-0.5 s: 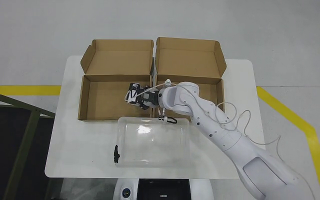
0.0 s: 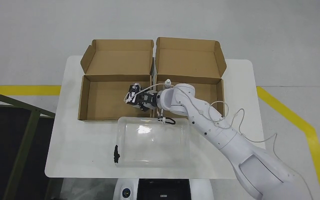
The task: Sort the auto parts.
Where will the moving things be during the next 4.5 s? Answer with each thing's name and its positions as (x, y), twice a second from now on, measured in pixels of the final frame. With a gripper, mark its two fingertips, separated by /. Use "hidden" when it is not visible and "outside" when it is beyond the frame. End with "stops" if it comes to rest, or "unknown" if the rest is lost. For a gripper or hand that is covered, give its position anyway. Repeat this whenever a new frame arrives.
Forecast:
robot's right gripper: (134, 105)/(137, 93) (135, 107)/(138, 95) (134, 106)/(137, 92) (131, 103)/(135, 87) (135, 114)/(139, 95) (156, 116)/(163, 93) (185, 110)/(201, 86) (207, 106)/(230, 85) (219, 105)/(248, 85) (221, 105)/(252, 85)

